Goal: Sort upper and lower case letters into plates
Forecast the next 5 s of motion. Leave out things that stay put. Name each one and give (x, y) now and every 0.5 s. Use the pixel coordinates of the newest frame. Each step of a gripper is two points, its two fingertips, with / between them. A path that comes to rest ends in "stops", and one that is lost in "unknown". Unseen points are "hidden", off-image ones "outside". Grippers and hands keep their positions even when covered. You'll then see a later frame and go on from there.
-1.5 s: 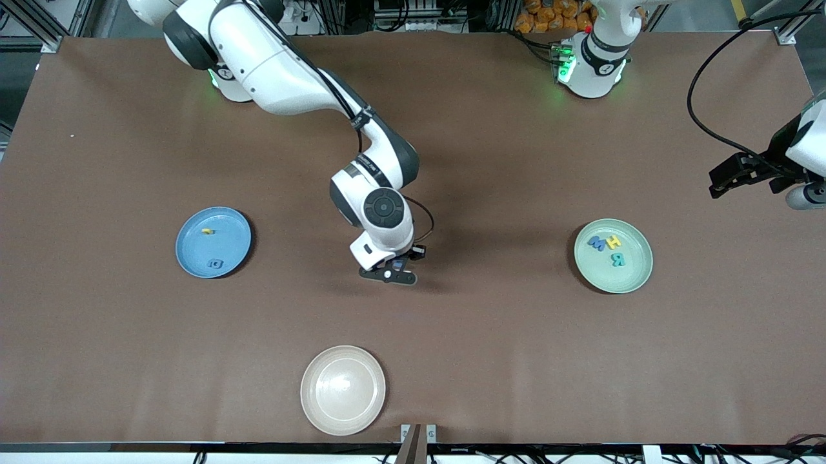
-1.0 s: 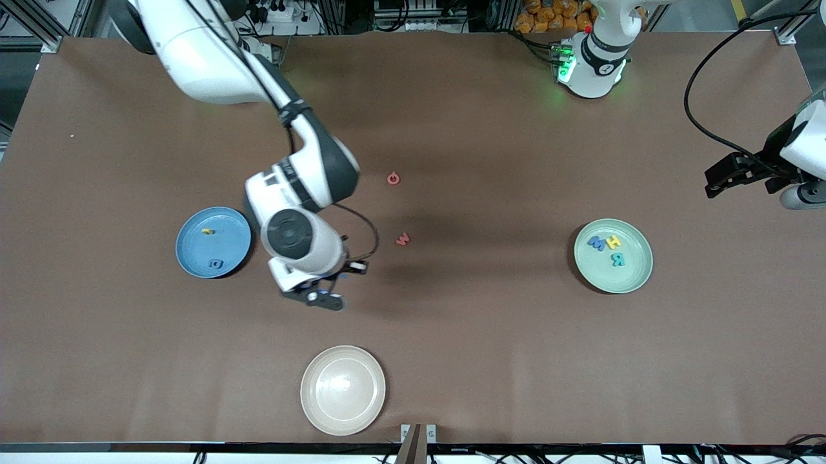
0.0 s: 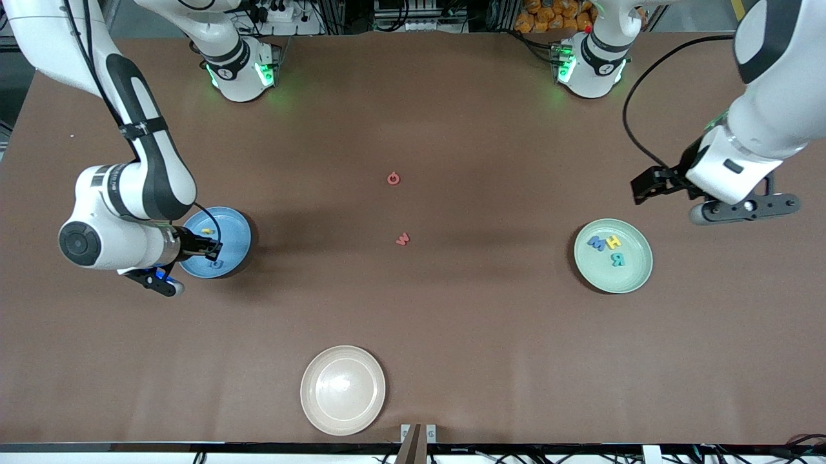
robot's left gripper: (638, 201)/(688, 195) (578, 213)/(622, 204) (508, 224)/(545, 206) (493, 229)/(527, 207) (490, 234)/(522, 212) (482, 235)/(515, 213) (474, 241)/(505, 218) (461, 240)/(490, 216) (436, 243)/(463, 218) (412, 228)/(437, 203) (393, 209)/(420, 189)
robot's right gripper: (210, 242)/(219, 246) (215, 234)/(224, 238) (202, 232)/(219, 239) (184, 227)/(213, 240) (173, 231)/(204, 244) stops

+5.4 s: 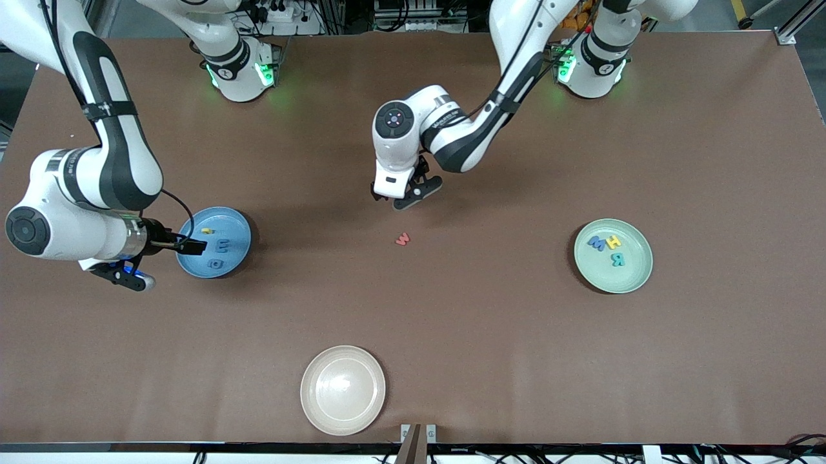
red letter Q: hidden hidden hidden hidden hidden hidden hidden hidden (583, 289) (621, 284) (679, 276)
robot's left gripper: (386, 196)/(414, 180) (379, 185)/(407, 171) (377, 190)/(405, 177) (374, 187)/(400, 175) (377, 185)/(401, 173) (381, 183)/(394, 178) (397, 219)/(408, 213) (447, 259)/(460, 253) (525, 284)/(538, 277) (614, 283)/(629, 277) (670, 275)/(687, 270)
robot's right gripper: (170, 233)/(203, 245) (169, 235)/(202, 247) (168, 235)/(201, 248) (167, 237)/(199, 249) (161, 240)/(194, 253) (151, 244)/(184, 257) (143, 247)/(176, 261) (166, 246)/(198, 264) (211, 245)/(241, 267) (241, 253)/(269, 277) (290, 257)/(314, 282)

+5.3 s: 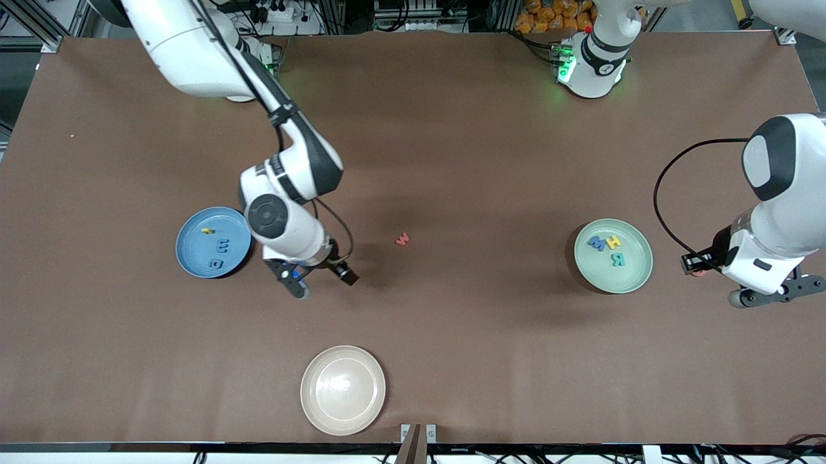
red letter Q: (700, 272) (714, 269) hidden hidden hidden (607, 276) stops
robot's left gripper: (688, 270)/(704, 266) (703, 268)/(720, 264) (718, 257)/(735, 254) (681, 262)/(696, 259) (625, 272)/(639, 269) (610, 270)/(626, 265) (620, 267)/(657, 257) (697, 238)/(743, 224) (732, 219)/(782, 203) (740, 205)/(791, 189) (727, 195)/(778, 181)
robot's right gripper: (328, 252)/(351, 276) (366, 237)/(392, 257) (382, 230)/(407, 249) (388, 228)/(413, 246) (387, 228)/(413, 247) (390, 230)/(410, 245) (390, 232)/(409, 245) (394, 235)/(404, 243) stops

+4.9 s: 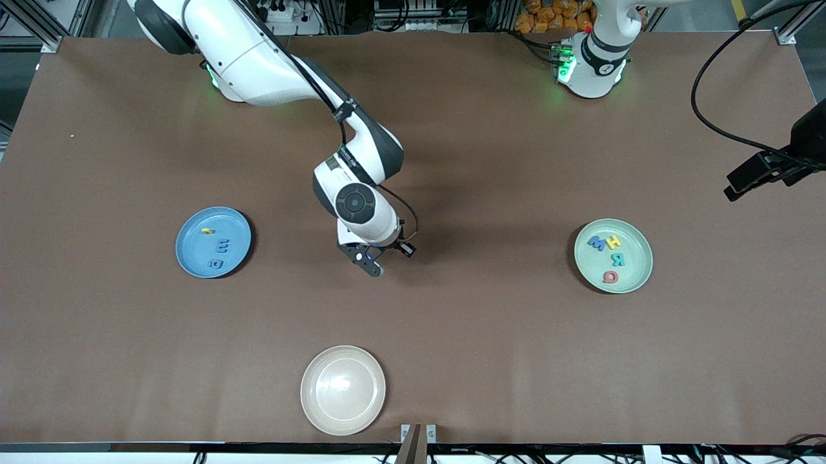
red letter w: hidden hidden (232, 241) (221, 237) (214, 234) stops
robot's left gripper: (730, 197)/(782, 182) (714, 193)/(767, 180) (709, 192)/(761, 179) (708, 183)/(760, 170) (709, 175)/(761, 161) (707, 174)/(761, 165) (710, 174)/(763, 164) (708, 174)/(760, 165) (701, 173)/(753, 165) stops
robot's right gripper: (395, 240)/(402, 246) (350, 246)/(358, 252) (238, 244)/(247, 249) (207, 236)/(216, 240) (209, 234)/(218, 237) (197, 232)/(216, 240) (144, 235)/(177, 250) (86, 230)/(125, 245) (55, 198)/(102, 211) (66, 199)/(114, 209) (72, 194)/(122, 197)

